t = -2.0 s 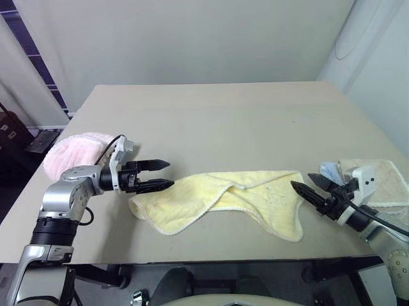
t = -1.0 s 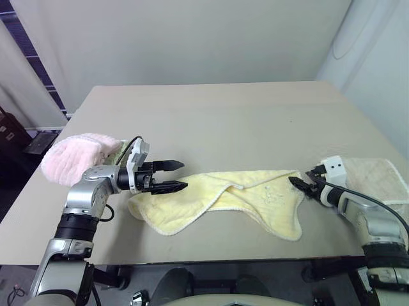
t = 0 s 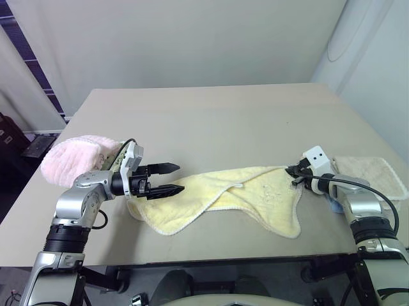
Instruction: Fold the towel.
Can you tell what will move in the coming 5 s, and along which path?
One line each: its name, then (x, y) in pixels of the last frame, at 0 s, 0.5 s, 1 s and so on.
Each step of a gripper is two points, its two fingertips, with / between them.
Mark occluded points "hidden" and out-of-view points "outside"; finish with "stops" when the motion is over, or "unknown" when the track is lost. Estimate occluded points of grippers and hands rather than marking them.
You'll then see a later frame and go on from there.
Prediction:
yellow towel: (220, 195) (223, 180) (209, 155) (226, 135) (229, 129) (231, 127) (232, 131) (233, 136) (227, 130) (231, 97) (238, 122)
left gripper: (180, 168)/(185, 187) (172, 150)/(178, 170) (182, 140)/(189, 163) (201, 168)/(204, 194) (207, 177)/(212, 201) (210, 179)/(215, 200) (201, 161)/(205, 174) (192, 143)/(194, 149) (167, 98)/(168, 100) (158, 61)/(159, 64) (156, 102)/(157, 105)
right gripper: (285, 169)/(288, 168) (275, 118)/(277, 115) (265, 79)/(268, 76) (273, 61)/(275, 58) (272, 55)/(275, 53) (273, 53)/(276, 51) (277, 59)/(280, 56) (281, 65)/(283, 62) (295, 67)/(297, 64) (314, 57)/(317, 55) (324, 110)/(327, 108)

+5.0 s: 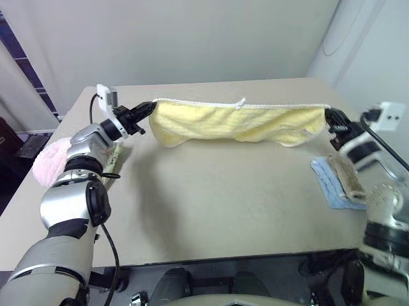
yellow towel: (238, 122) (232, 163) (227, 186) (224, 194) (228, 185) (224, 184) (221, 181) stops
left gripper: (156, 102)/(157, 105) (142, 146)/(143, 148) (138, 168)/(140, 170) (142, 171)/(144, 174) (145, 165)/(147, 167) (149, 164)/(151, 166) (145, 159)/(148, 161) (147, 157)/(152, 163) (151, 150)/(156, 161) (169, 161)/(173, 175) (169, 159)/(174, 173)
right gripper: (324, 110)/(327, 108) (325, 177)/(327, 176) (321, 206)/(324, 204) (318, 203)/(322, 201) (311, 172)/(314, 170) (295, 166)/(298, 164) (287, 165)/(291, 164) (282, 168)/(288, 164) (277, 177)/(278, 168) (280, 204)/(276, 189) (293, 197)/(284, 177)

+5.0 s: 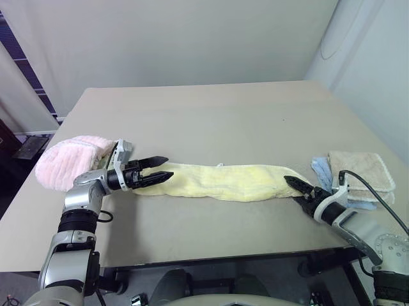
yellow towel: (221, 182) (225, 180) (211, 180) (200, 181) stops
left gripper: (169, 159)/(174, 173) (169, 156)/(176, 171) (174, 153)/(180, 168) (177, 151)/(183, 167) (186, 153)/(191, 166) (214, 177)/(216, 181) (217, 174)/(218, 175) (174, 162)/(178, 166) (149, 175)/(143, 184) stops
right gripper: (293, 197)/(284, 177) (291, 185)/(287, 178) (252, 171)/(251, 169) (215, 181)/(218, 178) (209, 183)/(221, 174) (228, 175)/(231, 172) (234, 177)/(235, 176) (234, 171)/(236, 169) (230, 172)/(232, 170) (231, 172)/(233, 170) (234, 174)/(235, 172)

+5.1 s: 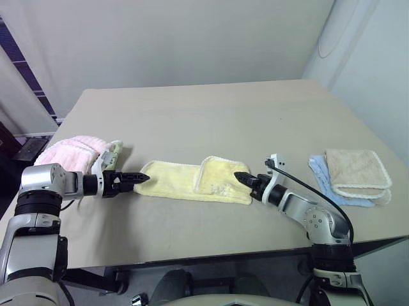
yellow towel: (199, 181) (200, 181) (202, 181) (205, 180) (219, 179) (228, 182) (230, 182) stops
left gripper: (150, 177)/(141, 185) (152, 179)/(146, 183) (155, 178)/(152, 181) (168, 176)/(167, 178) (217, 175)/(215, 176) (243, 197)/(242, 198) (235, 172)/(237, 179) (226, 147)/(232, 161) (221, 144)/(226, 156) (223, 149)/(225, 156) (229, 175)/(231, 181)
right gripper: (234, 174)/(236, 172) (235, 173)/(237, 171) (236, 171)/(238, 169) (241, 172)/(243, 170) (260, 180)/(262, 178) (270, 185)/(272, 183) (263, 170)/(266, 168) (256, 155)/(259, 152) (248, 160)/(250, 158) (244, 166)/(245, 164) (236, 176)/(238, 174)

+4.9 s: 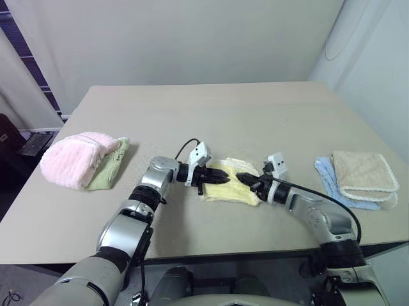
yellow towel: (232, 181) (231, 181) (229, 180) (225, 180) (224, 174) (245, 145) (288, 151) (332, 156) (362, 162) stops
left gripper: (229, 175)/(230, 180) (230, 175)/(235, 185) (217, 156)/(224, 175) (209, 158)/(216, 177) (208, 157)/(216, 177) (208, 153)/(217, 172) (212, 154)/(221, 173) (215, 155)/(224, 174) (217, 155)/(226, 173) (214, 150)/(222, 167) (210, 146)/(218, 163)
right gripper: (236, 175)/(237, 173) (237, 178)/(241, 175) (251, 181)/(246, 175) (251, 187)/(241, 178) (237, 178)/(232, 174) (254, 149)/(253, 147) (293, 157)/(292, 154) (331, 165)/(331, 161) (356, 174)/(357, 167) (338, 180)/(347, 184) (319, 178)/(342, 185)

